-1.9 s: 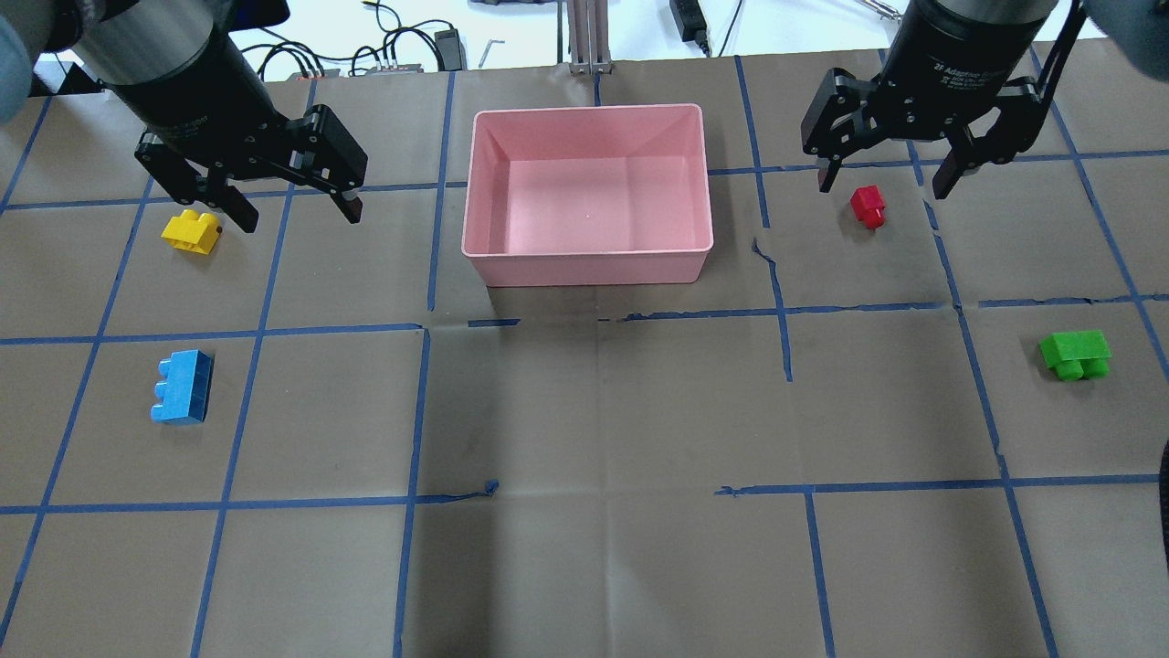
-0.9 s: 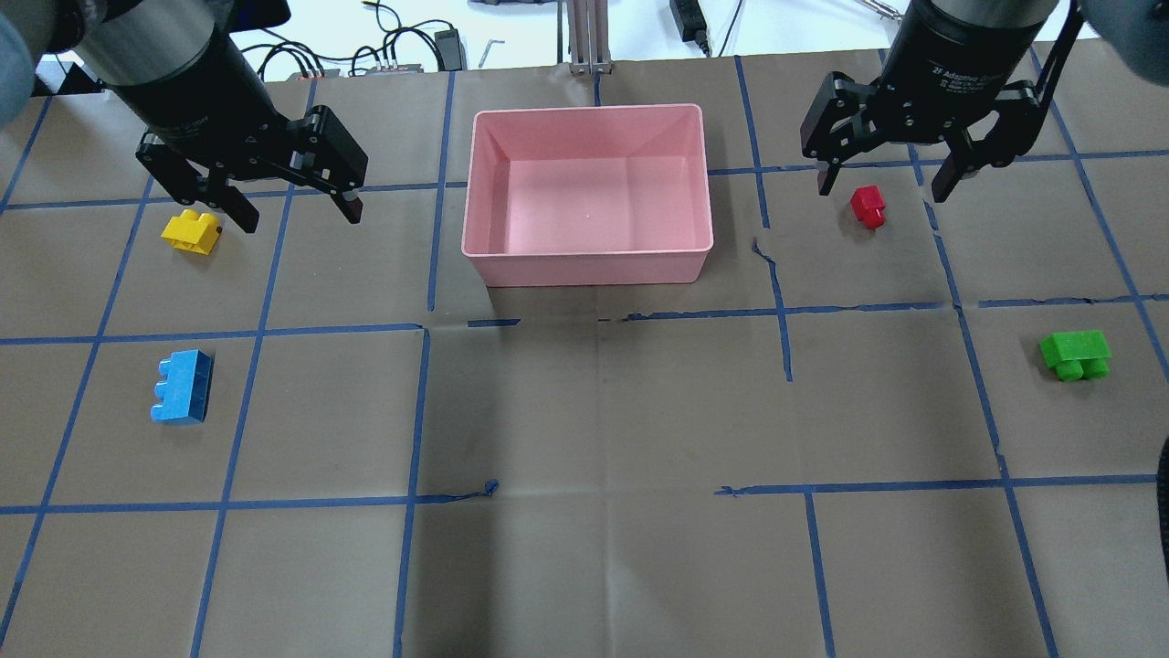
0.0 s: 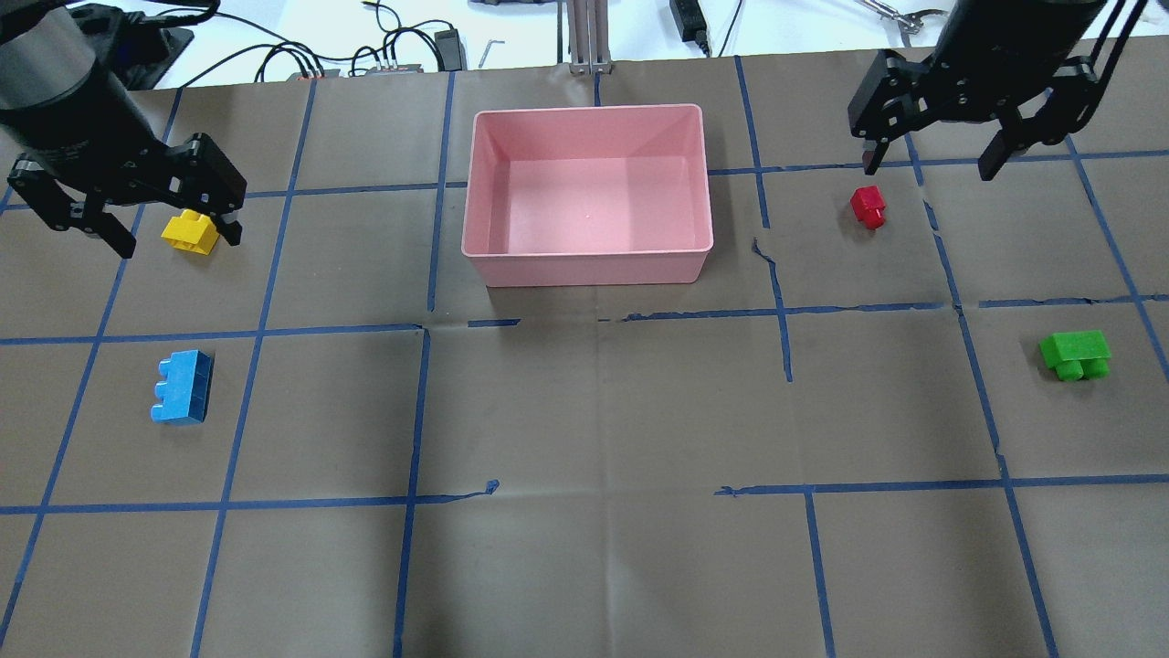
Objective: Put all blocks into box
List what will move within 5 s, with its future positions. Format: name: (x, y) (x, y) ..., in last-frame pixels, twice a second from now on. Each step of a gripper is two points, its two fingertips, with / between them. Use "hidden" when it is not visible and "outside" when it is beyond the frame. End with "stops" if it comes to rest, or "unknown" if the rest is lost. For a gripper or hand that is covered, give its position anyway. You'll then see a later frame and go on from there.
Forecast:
blue block: (181, 387) (181, 387) (181, 387) (181, 387) (179, 384) (174, 373) (191, 345) (290, 259) (388, 173) (488, 165) (521, 182)
green block: (1076, 355) (1076, 355) (1076, 355) (1076, 355) (1076, 355) (1076, 355) (1076, 355) (1079, 356) (1081, 356) (1099, 331) (1127, 275)
robot's left gripper: (114, 269)/(207, 256) (107, 308)/(182, 301) (126, 351)/(191, 347) (155, 372)/(216, 368) (158, 383)/(217, 381) (168, 384)/(207, 382) (162, 342)/(203, 340) (250, 249)/(291, 245) (368, 170)/(408, 159) (467, 164)/(505, 149) (498, 191)/(541, 175)
robot's right gripper: (925, 163)/(1029, 164) (1066, 176)/(1161, 169) (1151, 220)/outside (1105, 289)/outside (1073, 326)/(1144, 319) (1064, 341)/(1134, 339) (1061, 349)/(1130, 348) (1057, 350)/(1125, 350) (1055, 356)/(1110, 356) (1071, 338)/(1120, 336) (1108, 248)/(1164, 243)

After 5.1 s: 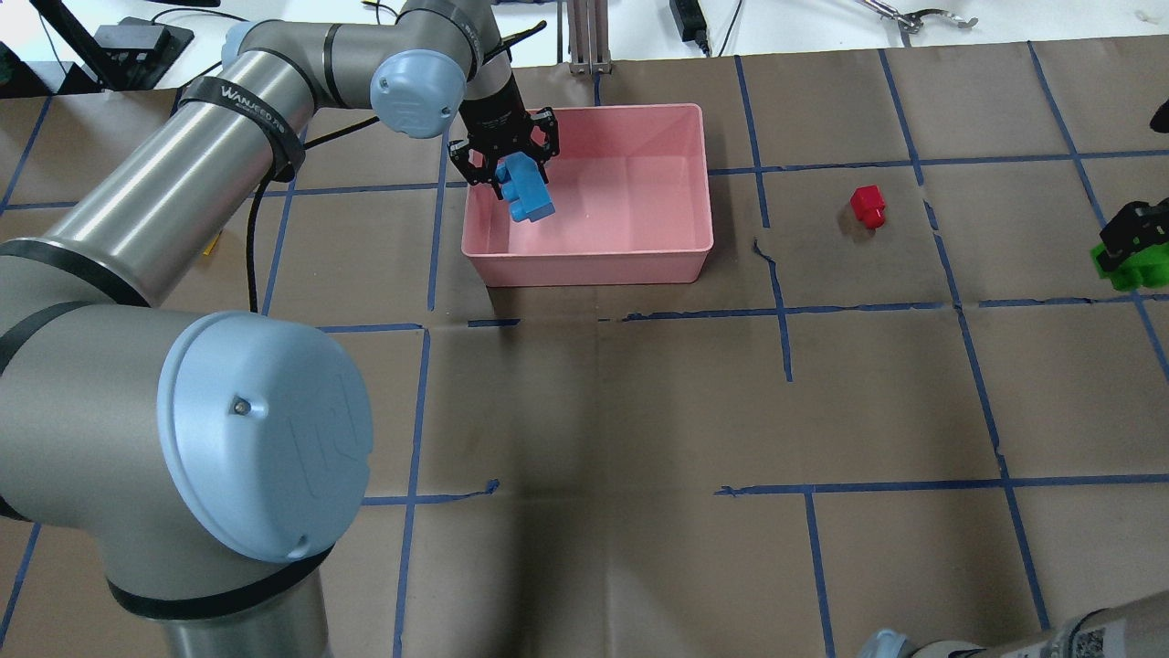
blue block: (524, 186) (533, 215) stops
green block: (1133, 263) (1036, 145) (899, 130) (689, 140) (625, 184) (605, 200) (601, 221) stops
yellow block: (192, 232) (192, 232) (192, 232) (192, 232) (192, 232) (192, 232) (192, 229) (191, 217) (190, 204) (246, 171) (359, 129)
robot's left gripper: (492, 189)/(542, 171) (425, 148)/(487, 124) (297, 156)/(358, 136) (189, 194)/(246, 194) (152, 203)/(199, 222) (158, 208)/(200, 231) (168, 220)/(210, 242) (175, 231)/(207, 248) (166, 220)/(199, 234) (222, 178)/(263, 187) (372, 132)/(417, 124)
robot's right gripper: (1110, 225)/(1167, 220) (1005, 149)/(1066, 146) (807, 123)/(865, 123) (654, 145)/(704, 146) (595, 195)/(640, 195) (576, 173)/(641, 174) (586, 154)/(655, 156) (656, 119)/(727, 125) (799, 91)/(872, 94) (861, 121)/(930, 116) (850, 163)/(910, 150)

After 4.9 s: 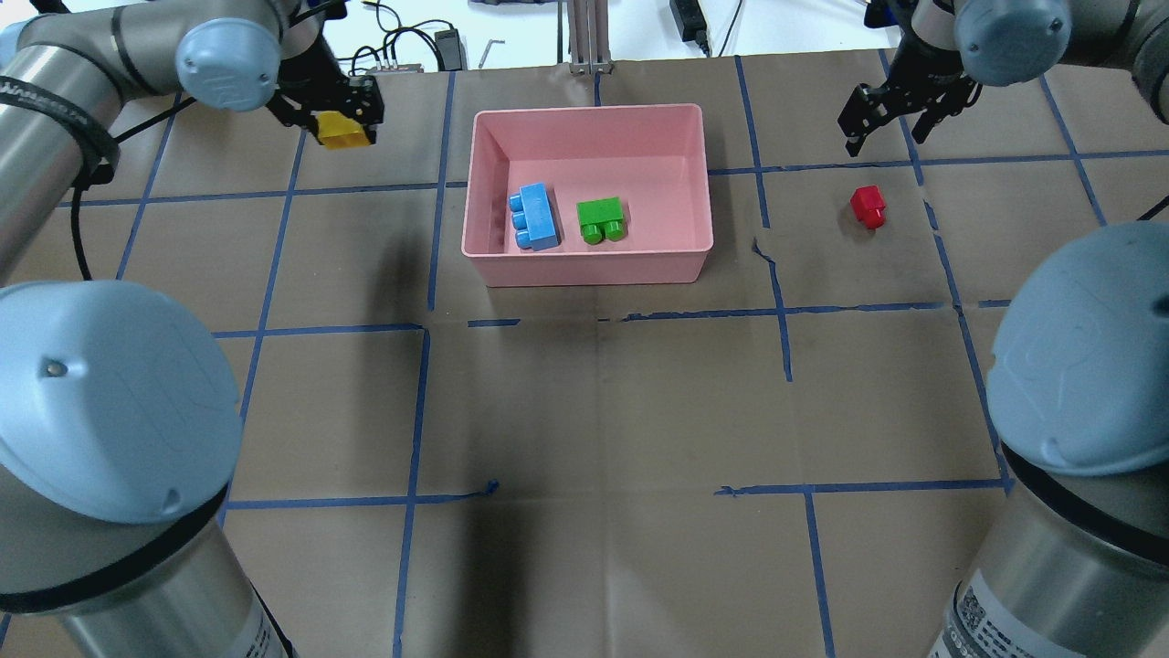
yellow block: (342, 126) (464, 145) (561, 168) (588, 190) stops
red block: (868, 207) (868, 207) (868, 207) (870, 205) (865, 190) (818, 154) (770, 117) (686, 133) (620, 176) (600, 196) (597, 199)
robot's left gripper: (349, 135)/(393, 130) (497, 150)/(540, 132) (538, 193)/(587, 174) (501, 186)/(564, 166) (360, 175)/(440, 161) (297, 184)/(389, 172) (271, 184)/(364, 169) (267, 174)/(360, 159) (267, 164)/(360, 148) stops
robot's right gripper: (851, 159)/(911, 146) (851, 185)/(907, 169) (849, 214)/(902, 201) (854, 219)/(893, 210) (868, 198)/(889, 194) (888, 132)/(912, 128) (792, 105)/(820, 105) (645, 151)/(671, 153) (609, 179)/(642, 181) (594, 166)/(660, 170) (618, 144)/(686, 148)

